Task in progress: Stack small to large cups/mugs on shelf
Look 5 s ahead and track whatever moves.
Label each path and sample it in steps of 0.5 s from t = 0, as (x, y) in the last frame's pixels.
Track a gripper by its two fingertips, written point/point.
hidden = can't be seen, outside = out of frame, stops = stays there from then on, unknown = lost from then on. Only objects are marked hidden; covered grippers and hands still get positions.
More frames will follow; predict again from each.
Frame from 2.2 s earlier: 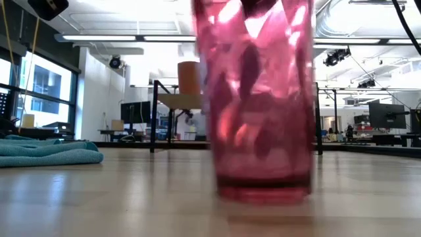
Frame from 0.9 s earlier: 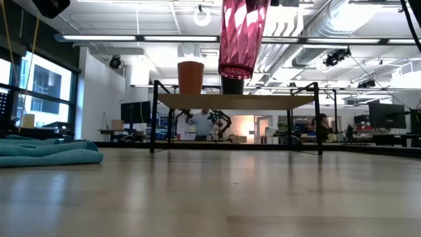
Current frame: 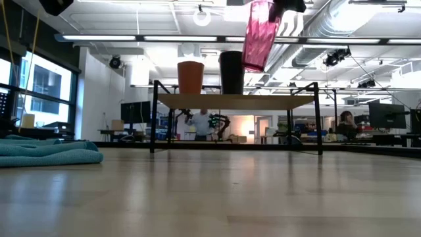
pink translucent faceted cup: (261, 35) (272, 53) (280, 63) (279, 65) (278, 66) (277, 67) stops
robot's right gripper: (253, 28)/(253, 28) (262, 42)/(262, 42) (267, 52)/(267, 52) (264, 57)/(264, 57) (264, 57)/(264, 57) (263, 57)/(263, 57) (261, 56)/(261, 57) (258, 55)/(259, 56) (256, 54)/(258, 56) (253, 54)/(256, 56) (250, 29)/(252, 32)

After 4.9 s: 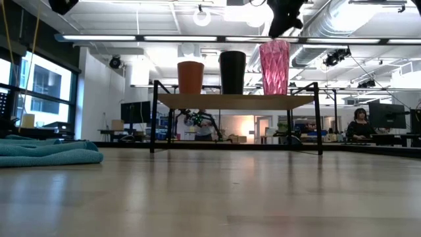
robot's right gripper: (251, 39)/(253, 41) outside outside outside outside outside outside outside outside outside outside

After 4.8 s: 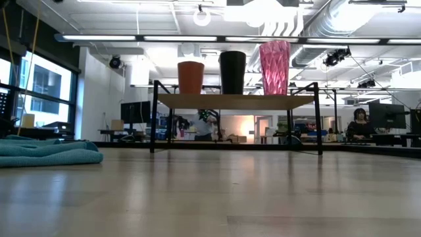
robot's left gripper: outside outside outside (100, 20)/(94, 9) (103, 35)/(98, 25) (68, 10)/outside (75, 13)/(57, 3) (83, 14)/(67, 5) (81, 9)/outside (92, 22)/(80, 15) (90, 15)/(79, 9)

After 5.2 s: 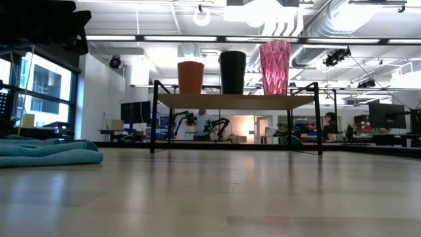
robot's left gripper: (90, 15)/(79, 9) (94, 20)/(84, 13) (101, 26)/(93, 21) (101, 45)/(92, 41) (104, 49)/(96, 46) (105, 51)/(98, 46) (102, 30)/(96, 25) (105, 47)/(100, 43) (107, 51)/(102, 47) stops

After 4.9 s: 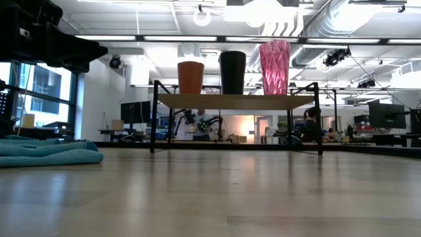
robot's right gripper: outside outside outside (356, 1)/(358, 3) (351, 10)/(351, 13) outside outside outside outside outside/(317, 5) outside/(321, 5)

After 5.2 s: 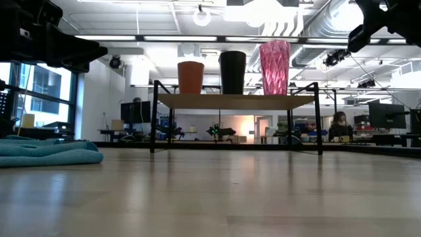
robot's right gripper: outside/(322, 6) outside/(323, 5) (323, 11)/(318, 16) (312, 50)/(309, 55) (308, 65)/(305, 68) stops

